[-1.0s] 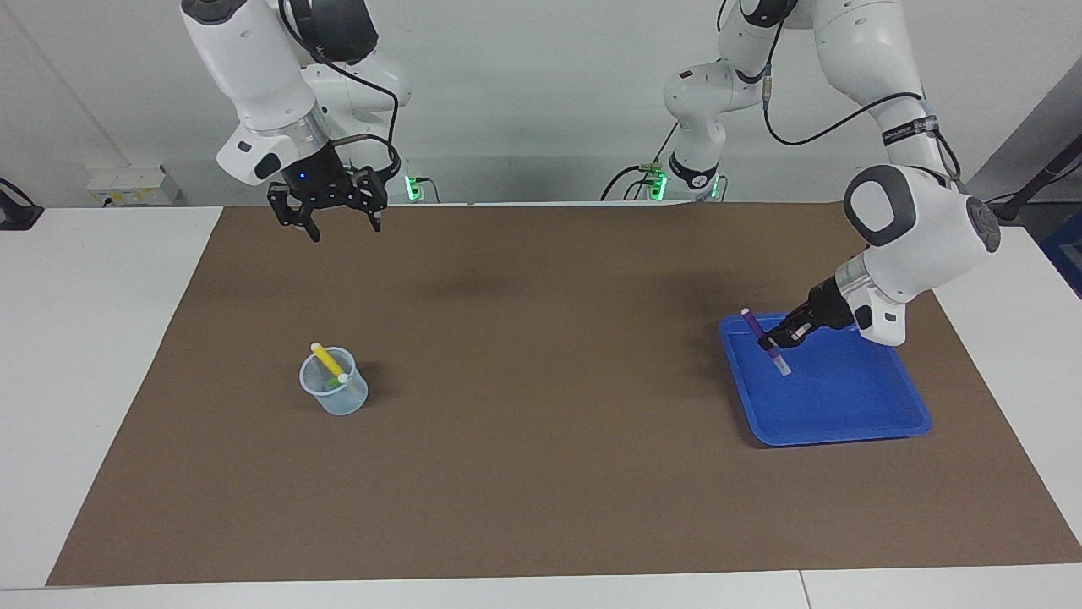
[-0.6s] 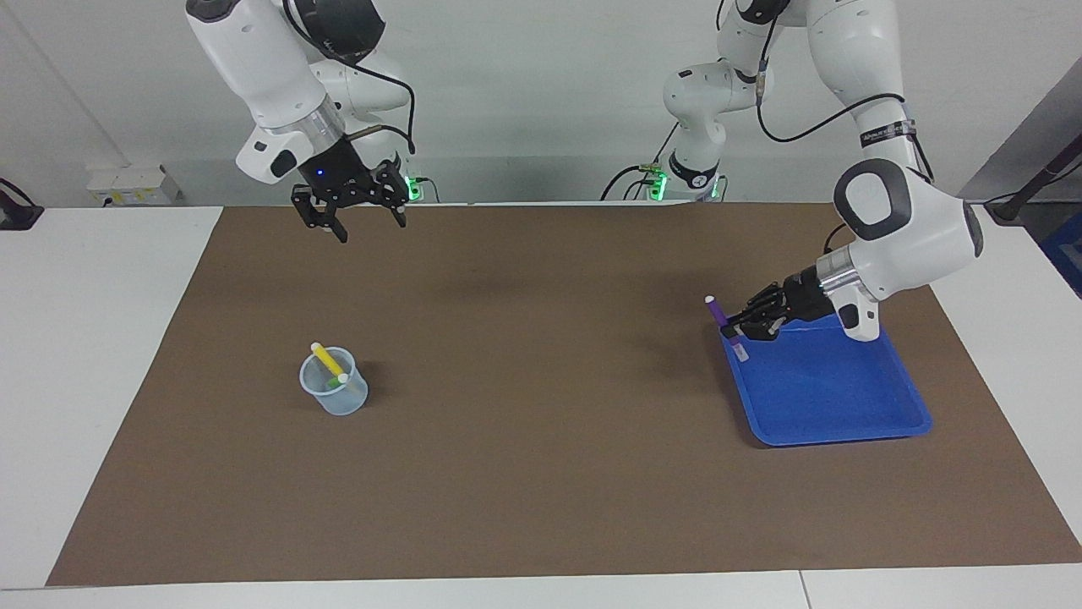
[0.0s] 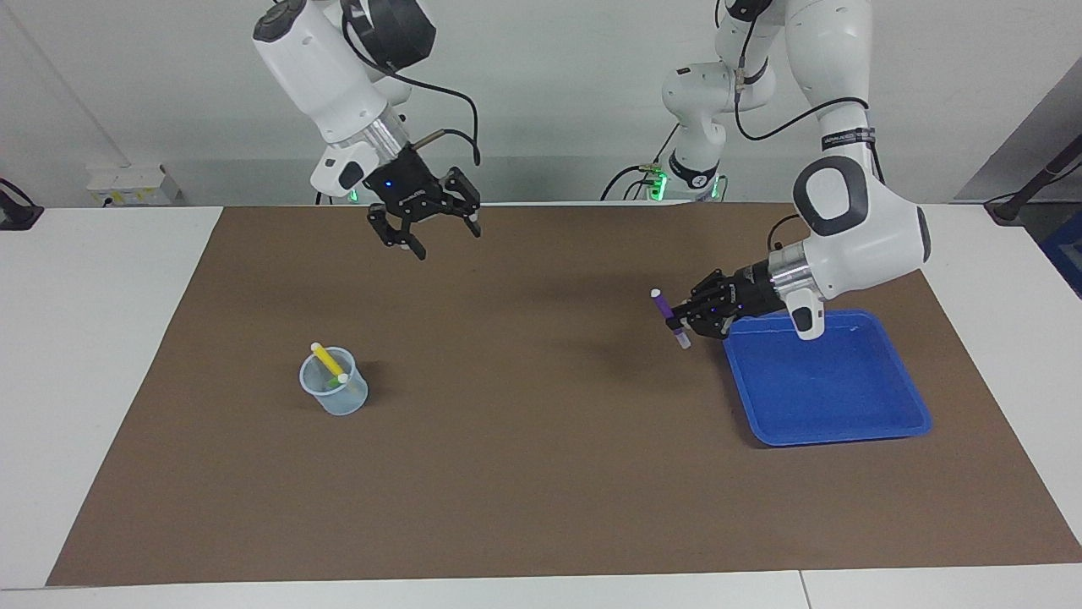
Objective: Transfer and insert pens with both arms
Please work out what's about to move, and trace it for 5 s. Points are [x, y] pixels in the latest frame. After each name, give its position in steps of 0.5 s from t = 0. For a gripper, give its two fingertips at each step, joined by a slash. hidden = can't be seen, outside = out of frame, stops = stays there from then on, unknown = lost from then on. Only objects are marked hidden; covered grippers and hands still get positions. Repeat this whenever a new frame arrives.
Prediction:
purple pen: [671, 318] [614, 319] [573, 313] [556, 302] [553, 299] [553, 299] [552, 299] [549, 299] stops
robot's left gripper: [668, 326]/[668, 319] [607, 332]/[606, 324] [560, 317]/[561, 310] [552, 309]/[553, 302] [551, 308]/[552, 301] [551, 308]/[552, 301] [550, 307]/[551, 300] [547, 307]/[548, 300] [545, 307]/[546, 300] [545, 309]/[546, 301] [547, 311]/[549, 289]
robot's right gripper: [428, 256]/[478, 235] [495, 275]/[544, 256] [509, 269]/[558, 249] [506, 290]/[549, 271] [512, 296]/[548, 280] [517, 295]/[548, 281] [523, 293]/[547, 283] [527, 291]/[546, 283] stops

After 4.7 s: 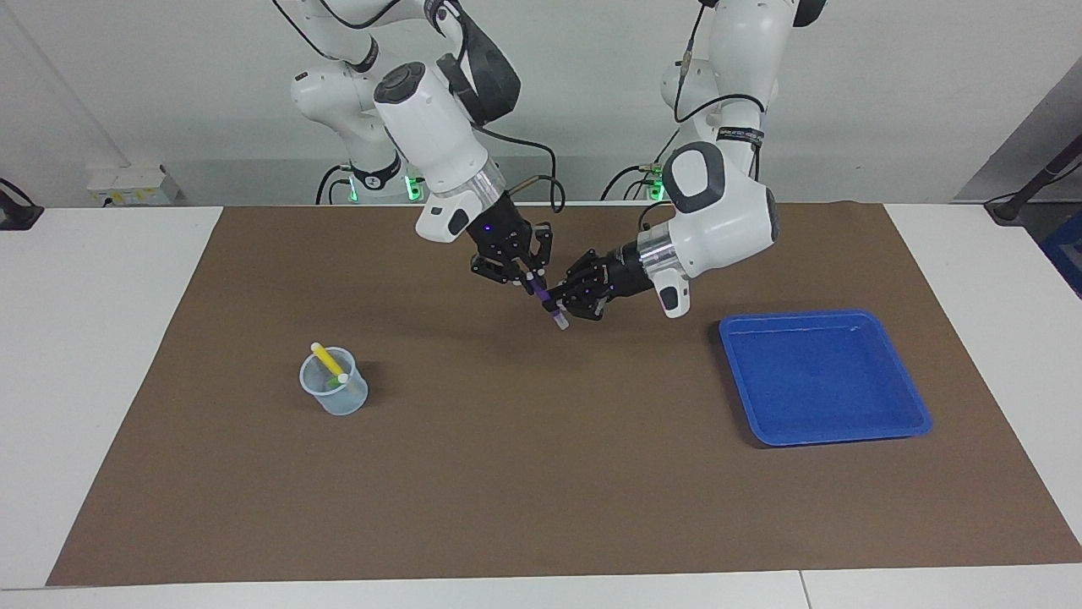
purple pen: [546, 301] [539, 305] [479, 321] [407, 322] [336, 318] [303, 331] [309, 352] [311, 362] [316, 368] stops
robot's left gripper: [545, 309]/[546, 301] [550, 314]/[552, 281] [583, 328]/[590, 292] [652, 332]/[680, 310] [721, 334]/[774, 332] [779, 307]/[840, 308] [792, 237]/[856, 235] [789, 239]/[852, 237] [789, 239]/[852, 237] [807, 240]/[865, 238] [805, 240]/[863, 238]
robot's right gripper: [533, 291]/[542, 287] [527, 295]/[536, 290] [471, 311]/[481, 308] [377, 314]/[387, 311] [312, 306]/[324, 304] [290, 321]/[301, 319] [297, 343]/[308, 340] [298, 351]/[309, 349] [303, 357]/[313, 355] [292, 359]/[317, 355] [272, 358]/[328, 348]

